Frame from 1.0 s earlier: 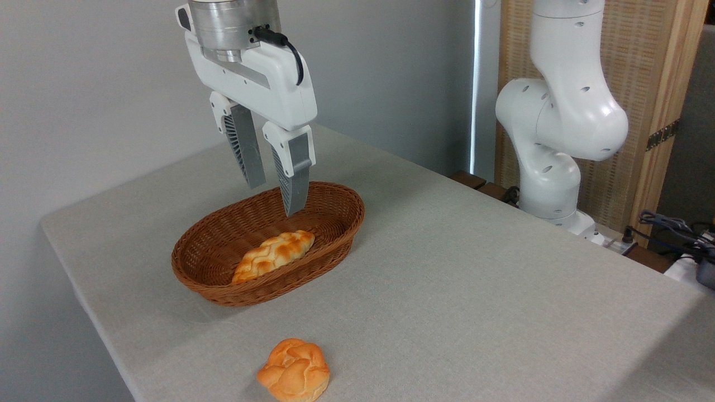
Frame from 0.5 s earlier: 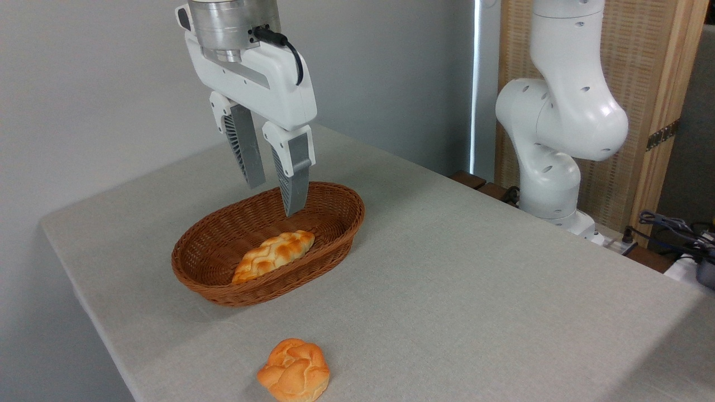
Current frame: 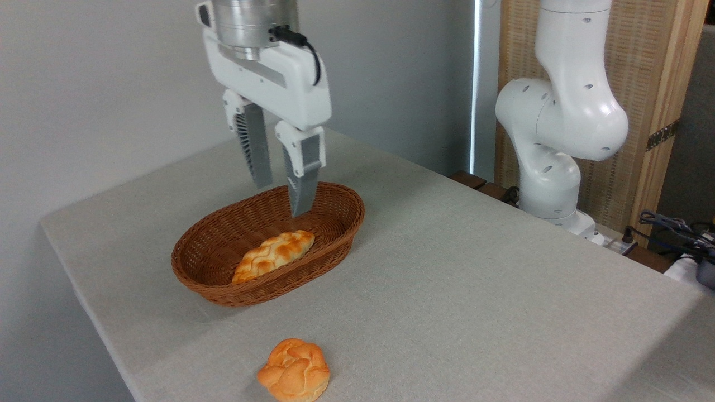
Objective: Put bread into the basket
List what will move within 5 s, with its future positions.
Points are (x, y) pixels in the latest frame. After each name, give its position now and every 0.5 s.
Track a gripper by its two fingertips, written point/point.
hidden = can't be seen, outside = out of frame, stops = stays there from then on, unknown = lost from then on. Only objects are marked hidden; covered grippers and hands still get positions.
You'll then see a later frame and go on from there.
round knotted bread roll: (295, 371) (295, 371) (295, 372) (295, 372) (289, 362) (261, 309) (233, 255) (228, 231) (223, 237) (230, 238) (230, 238)
robot gripper: (263, 188)/(297, 217) (263, 279)/(305, 313) (272, 307)/(309, 339) (281, 335)/(313, 365) (283, 347)/(310, 375) (256, 295)/(279, 317) (230, 244)/(248, 259) (225, 220)/(240, 236) (215, 209)/(240, 235) (226, 189)/(261, 221) (244, 186)/(276, 216)

